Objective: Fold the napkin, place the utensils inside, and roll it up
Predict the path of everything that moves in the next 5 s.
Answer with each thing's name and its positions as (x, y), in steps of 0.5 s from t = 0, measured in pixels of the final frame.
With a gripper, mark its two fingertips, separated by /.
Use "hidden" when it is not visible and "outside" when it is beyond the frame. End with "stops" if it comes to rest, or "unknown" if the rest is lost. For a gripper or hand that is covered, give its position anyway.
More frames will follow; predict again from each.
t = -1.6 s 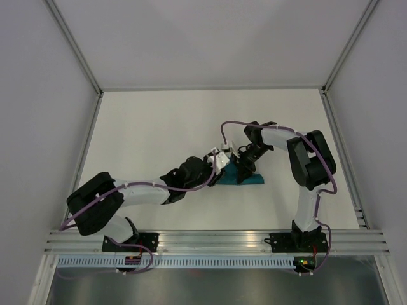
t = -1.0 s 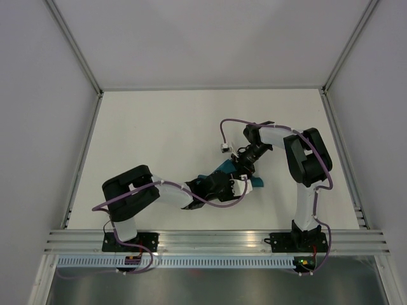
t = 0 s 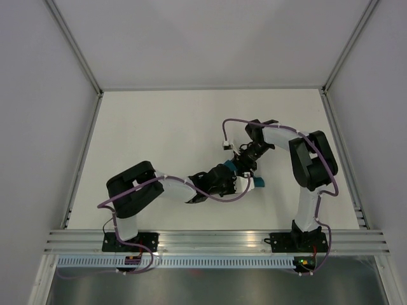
teal napkin: (233, 176) (234, 176) (235, 176) (234, 176) (233, 177) (231, 171) (229, 164) (227, 162) (227, 163) (229, 165) (232, 170)
robot's left gripper: (236, 184)/(236, 184) (238, 181)/(238, 181) (239, 180)/(239, 180) (238, 182)/(238, 182) (237, 181)/(238, 183) (224, 167)/(228, 169) (212, 158)/(218, 164) (221, 163)/(228, 178) (229, 158)/(232, 173) (233, 169)/(233, 172) (237, 174)/(238, 177)
robot's right gripper: (239, 183)/(239, 176) (250, 161)/(254, 153) (246, 185)/(248, 173) (243, 187)/(245, 174) (241, 181)/(241, 181) (240, 174)/(240, 174) (237, 169)/(237, 168) (236, 168)/(236, 167) (236, 169)/(236, 169) (237, 172)/(237, 171) (240, 177)/(241, 172)

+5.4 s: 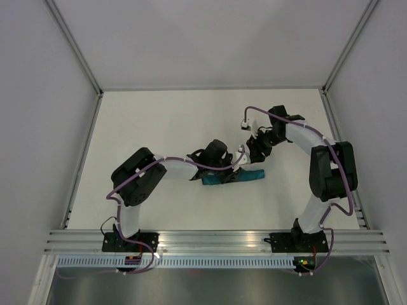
robot's left gripper: (238, 178)/(238, 180) (239, 182)/(239, 184) (238, 185)/(239, 187) (238, 184)/(239, 186) (224, 169)/(228, 173) (204, 156)/(211, 161) (219, 163)/(226, 173) (228, 171)/(232, 186) (232, 173)/(233, 178) (235, 174)/(236, 176) (236, 175)/(237, 176)
robot's right gripper: (250, 162)/(253, 154) (252, 175)/(255, 165) (242, 190)/(243, 177) (242, 187)/(242, 183) (240, 184)/(240, 180) (240, 180)/(239, 178) (239, 179)/(239, 177) (239, 178)/(239, 177) (239, 178)/(239, 177) (241, 175)/(242, 170) (254, 153)/(258, 147)

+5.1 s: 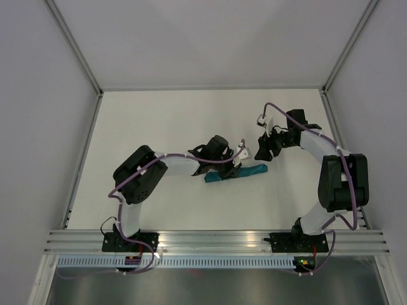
teal napkin: (236, 173) (238, 176) (238, 181) (236, 182) (231, 176) (226, 163) (222, 152) (219, 143) (216, 138) stops
robot's left gripper: (237, 175)/(238, 176) (239, 178)/(239, 179) (239, 182)/(239, 183) (237, 183)/(237, 186) (228, 171)/(231, 173) (205, 135)/(210, 136) (200, 138)/(206, 138) (199, 141)/(205, 141) (202, 145)/(207, 143) (205, 137)/(211, 134) (206, 135)/(212, 132)
robot's right gripper: (255, 158)/(259, 150) (250, 180)/(252, 167) (242, 183)/(243, 169) (239, 188)/(238, 179) (234, 179)/(234, 175) (227, 169)/(228, 165) (222, 153)/(224, 151) (219, 146)/(222, 145) (214, 141)/(217, 141) stops

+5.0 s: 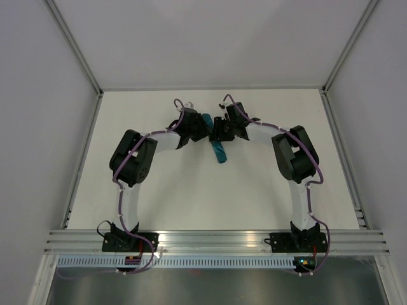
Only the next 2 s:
teal napkin: (214, 138) (217, 140) (219, 140) (221, 140) (223, 139)
robot's right gripper: (211, 140)/(217, 140) (212, 143)/(220, 142) (214, 143)/(225, 142) (214, 140)/(229, 139) (216, 139)/(231, 139)

